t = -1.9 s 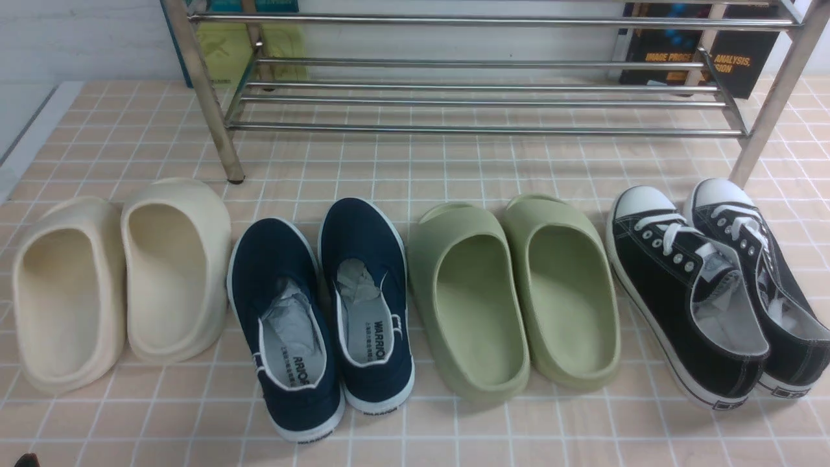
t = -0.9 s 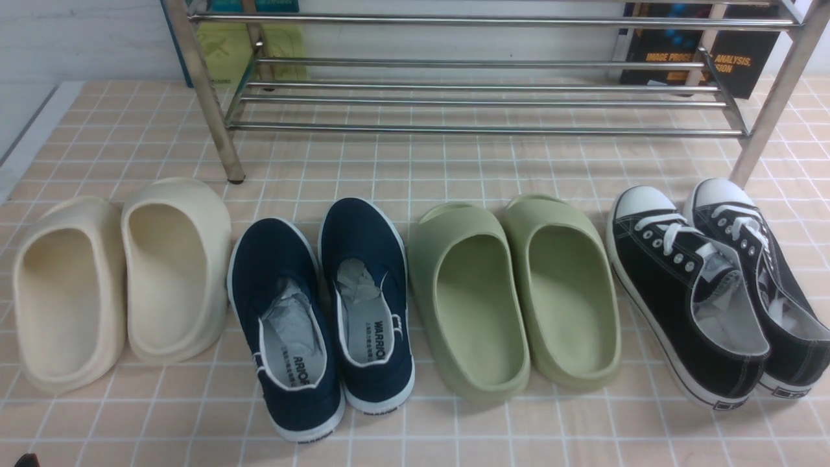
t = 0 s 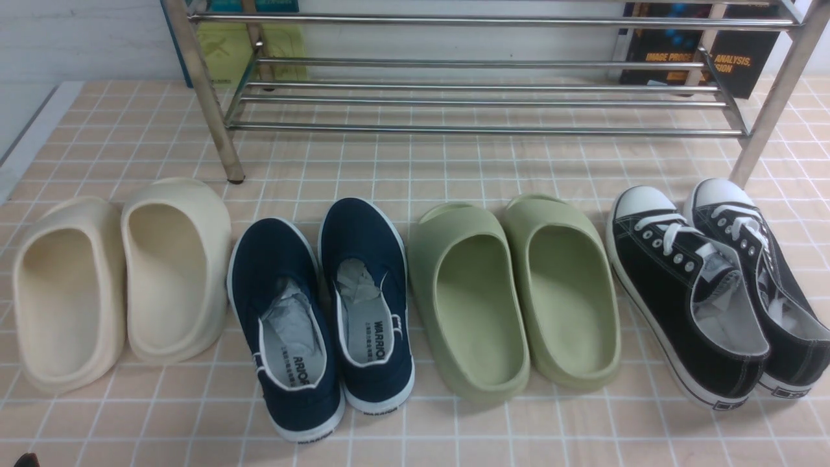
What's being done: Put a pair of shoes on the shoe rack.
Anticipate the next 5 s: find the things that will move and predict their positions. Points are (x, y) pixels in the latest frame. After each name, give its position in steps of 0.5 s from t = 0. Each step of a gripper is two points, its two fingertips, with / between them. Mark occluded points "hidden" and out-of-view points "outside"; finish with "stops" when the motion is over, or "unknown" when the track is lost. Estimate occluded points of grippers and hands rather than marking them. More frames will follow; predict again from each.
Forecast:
navy slip-on shoe: (285, 328) (285, 328) (285, 328) (285, 328) (285, 328) (285, 328) (284, 329) (278, 243) (264, 169) (275, 111) (286, 102)
robot's left gripper: outside (60, 455)/(63, 433) outside outside (95, 348)/(104, 351) (229, 338)/(294, 340) (263, 400)/(286, 399) (236, 314)/(241, 314) (211, 190)/(215, 190) (244, 141)/(247, 141) (269, 105)/(277, 104)

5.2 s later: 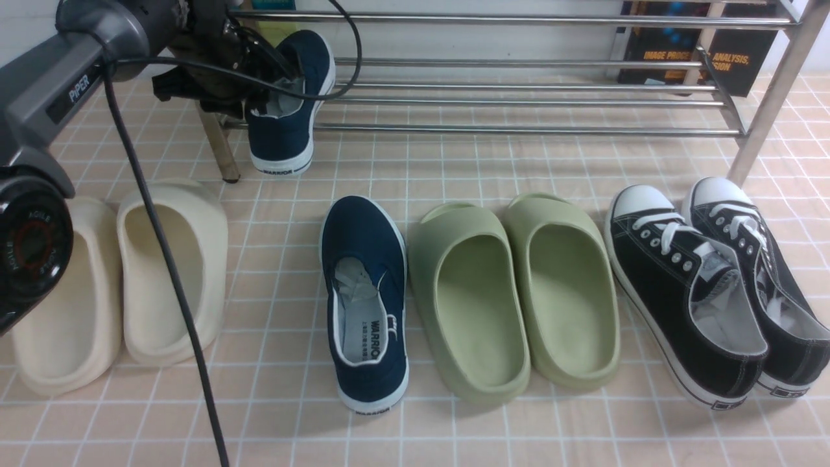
navy slip-on shoe: (366, 305) (366, 305) (366, 305) (366, 305) (366, 305) (366, 305) (366, 305) (367, 269) (369, 210) (353, 133) (338, 142)
robot's left gripper: (263, 105)/(283, 101) (193, 66)/(213, 67) (268, 170)/(268, 170) (279, 132)/(279, 132) (245, 112)/(245, 112) (228, 160)/(230, 160) (293, 331)/(305, 334) (324, 331)/(382, 333) (350, 340)/(353, 340) (307, 138)/(311, 138) (309, 189)/(313, 189)

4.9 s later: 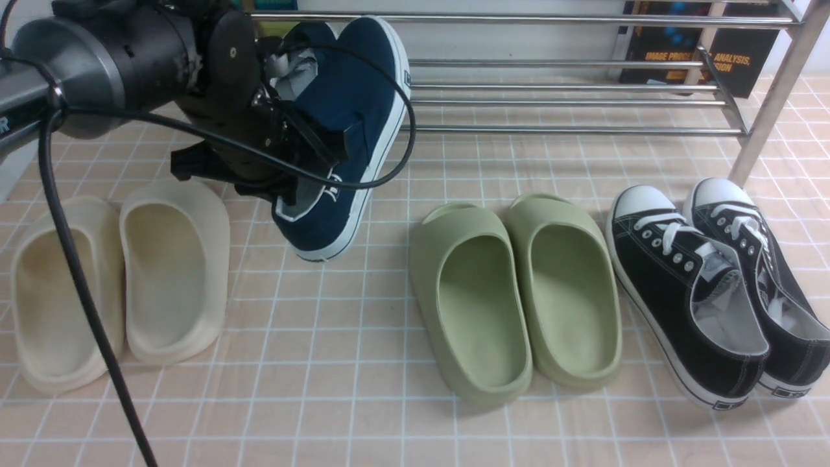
navy slip-on shoe: (342, 139) (320, 157) (330, 181) (369, 117) (371, 81) (366, 88) (367, 87) (369, 83) stops
robot's left gripper: (307, 187)/(310, 187) (281, 146)/(285, 146) (317, 155)/(321, 155) (353, 127)/(356, 126) (367, 91)/(371, 90) (329, 63)/(359, 53) (337, 144)/(338, 144) (373, 123)/(373, 123) (323, 48)/(324, 48) outside outside

